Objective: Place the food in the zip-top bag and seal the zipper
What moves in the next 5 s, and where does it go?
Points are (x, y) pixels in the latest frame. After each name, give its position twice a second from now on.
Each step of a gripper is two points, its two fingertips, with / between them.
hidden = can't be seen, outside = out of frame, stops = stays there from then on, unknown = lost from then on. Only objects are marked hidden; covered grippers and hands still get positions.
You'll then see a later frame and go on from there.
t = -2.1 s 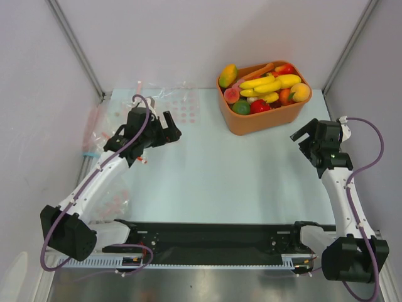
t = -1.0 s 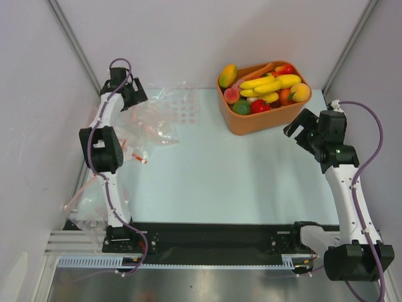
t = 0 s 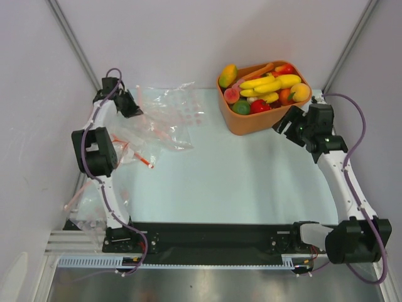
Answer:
clear zip-top bag with pink dots: (171, 106) (168, 118) (201, 144) (207, 152) (209, 154) (210, 157) stops
robot's left gripper: (142, 113)/(142, 113) (150, 103)/(150, 103) (187, 144)/(187, 144) (185, 155)/(185, 155) (185, 155)/(185, 155) (184, 156)/(184, 156) (172, 156)/(186, 158) (175, 138)/(191, 137) (184, 136)/(192, 134) (190, 137)/(191, 137) (192, 140)/(192, 140)
robot's right gripper: (274, 126)/(288, 134) (230, 115)/(242, 118) (204, 119)/(213, 120) (188, 137)/(198, 138) (184, 138)/(195, 139) (184, 138)/(187, 138) (194, 136)/(194, 136) (196, 135)/(196, 135) (198, 137)/(198, 137) (199, 139)/(199, 139) (196, 140)/(206, 139)

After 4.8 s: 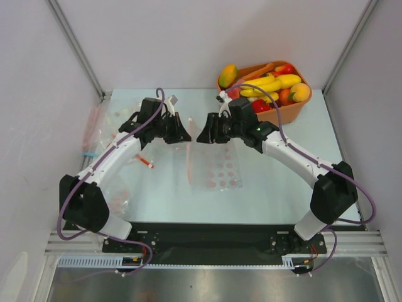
clear zip-top bag with pink dots: (214, 157) (212, 154) (202, 145) (209, 144) (208, 141) (173, 131) (180, 145) (184, 139) (187, 138) (184, 136) (178, 133)
robot's left gripper: (191, 140)/(191, 140) (194, 135)/(194, 135) (193, 129)/(193, 129) (191, 138)/(198, 138) (191, 141)/(191, 141) (166, 119)/(166, 119) (189, 142)/(189, 142) (195, 132)/(195, 132) (195, 135)/(195, 135) (182, 124)/(182, 124) (173, 120)/(173, 120)
robot's right gripper: (198, 140)/(205, 139) (193, 142)/(202, 141) (204, 139)/(204, 139) (203, 136)/(203, 136) (203, 133)/(203, 133) (188, 129)/(188, 129) (209, 139)/(210, 139) (213, 140)/(222, 141) (209, 139)/(210, 139) (212, 138)/(215, 138) (194, 130)/(208, 131)

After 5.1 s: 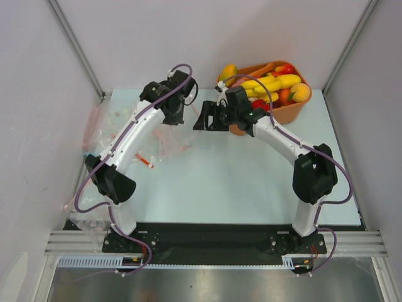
clear zip-top bag with pink dots: (177, 132) (176, 133) (178, 132) (175, 132) (177, 132) (178, 133) (179, 133) (183, 132) (188, 133) (192, 136) (197, 144)
green mango: hidden (241, 108) (241, 108) (241, 108) (241, 108) (241, 108) (241, 108) (239, 107) (219, 116) (219, 125) (221, 134)
robot's left gripper: (171, 124)/(171, 124) (174, 126)/(174, 126) (180, 124)/(180, 124) (176, 124)/(176, 124) (179, 125)/(179, 125) (181, 127)/(181, 127) (182, 127)/(182, 127) (190, 128)/(190, 128) (196, 129)/(196, 129) (205, 130)/(205, 130) (214, 131)/(214, 131)
robot's right gripper: (195, 128)/(209, 129) (222, 103)/(241, 107) (241, 95)/(262, 102) (244, 94)/(264, 99) (234, 104)/(253, 109) (233, 106)/(252, 111) (234, 106)/(250, 110) (234, 101)/(250, 104) (213, 112)/(225, 113) (208, 122)/(221, 123) (215, 126)/(232, 129)

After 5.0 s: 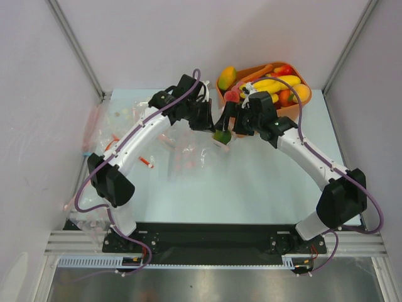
clear zip-top bag with pink dots: (197, 145) (202, 137) (198, 126) (186, 125) (173, 125) (183, 128) (194, 130) (202, 131) (207, 132) (209, 133) (211, 136)
green mango: (222, 135) (192, 160) (199, 145) (190, 139) (174, 141) (185, 139) (193, 140) (196, 144) (198, 144) (200, 146) (202, 150)
pink peach: (232, 98) (232, 98) (232, 98) (232, 98) (232, 98) (232, 99) (234, 100) (236, 104) (228, 121) (227, 130) (228, 128)
robot's left gripper: (215, 131)/(215, 131) (213, 130)/(213, 130) (192, 116)/(192, 116) (166, 114)/(166, 114) (157, 113)/(157, 113) (182, 128)/(182, 128) (192, 126)/(192, 126) (203, 130)/(203, 130) (213, 130)/(213, 130) (216, 128)/(216, 128) (218, 129)/(218, 129)
robot's right gripper: (215, 127)/(233, 129) (234, 115)/(251, 119) (249, 103)/(267, 111) (229, 99)/(246, 108) (226, 89)/(242, 101) (226, 93)/(238, 102) (233, 90)/(245, 98) (229, 99)/(241, 104) (222, 115)/(233, 121) (221, 125)/(233, 131) (221, 125)/(234, 129)

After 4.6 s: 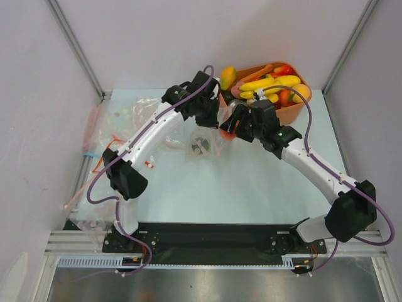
clear zip-top bag with pink dots: (209, 133) (211, 136) (212, 139) (211, 139) (202, 129) (189, 121) (181, 121) (195, 128) (195, 126) stops
green mango: (200, 147) (203, 151) (205, 156) (202, 157) (196, 147) (188, 138) (179, 137) (189, 139) stops
pink peach: (228, 131) (228, 127) (228, 126) (218, 141) (203, 146) (191, 139) (183, 137) (196, 143) stops
yellow banana bunch: (261, 88) (261, 88) (261, 88) (261, 88) (261, 88) (261, 88) (261, 88) (261, 88) (259, 88) (255, 88) (244, 88)
robot's left gripper: (217, 127)/(217, 127) (218, 129)/(218, 129) (220, 130)/(220, 130) (213, 126)/(213, 126) (201, 121)/(201, 121) (167, 112)/(167, 112) (181, 118)/(181, 118) (190, 125)/(190, 125) (192, 123)/(192, 123) (194, 120)/(194, 120) (197, 122)/(197, 122)
robot's right gripper: (222, 126)/(234, 132) (221, 125)/(234, 129) (220, 119)/(234, 123) (216, 120)/(237, 124) (224, 113)/(243, 117) (253, 99)/(272, 109) (272, 85)/(284, 102) (268, 78)/(276, 96) (268, 78)/(274, 90) (263, 76)/(271, 88) (250, 74)/(261, 82)

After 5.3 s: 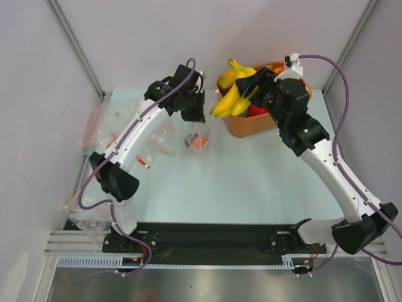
clear zip-top bag with pink dots: (200, 126) (207, 129) (211, 133) (214, 138) (215, 133) (214, 130) (214, 130) (220, 133) (218, 134) (219, 133) (227, 136)
green mango: (193, 140) (200, 147) (202, 149) (203, 154) (201, 145) (198, 141) (197, 142) (213, 151) (212, 154) hidden (222, 162)
pink peach: (200, 142) (208, 147) (212, 151) (215, 153) (212, 146) (208, 143) (208, 143) (224, 146) (225, 150) hidden (235, 152)
yellow banana bunch: (234, 92) (229, 106) (226, 119) (226, 131) (228, 131) (225, 130) (225, 129) (225, 129) (220, 134) (221, 138) (230, 137)
robot's left gripper: (204, 122)/(204, 122) (210, 121)/(210, 121) (217, 119)/(217, 119) (221, 119)/(221, 119) (219, 118)/(219, 118) (216, 116)/(216, 116) (215, 115)/(215, 115) (219, 110)/(219, 110) (218, 115)/(218, 115) (224, 116)/(224, 116) (225, 120)/(225, 120)
robot's right gripper: (239, 80)/(252, 87) (229, 94)/(244, 99) (223, 107)/(240, 109) (220, 108)/(244, 112) (244, 87)/(264, 94) (240, 108)/(256, 113) (241, 118)/(260, 125) (238, 117)/(244, 118) (226, 125)/(229, 125) (221, 128)/(225, 128) (227, 128)/(229, 128)

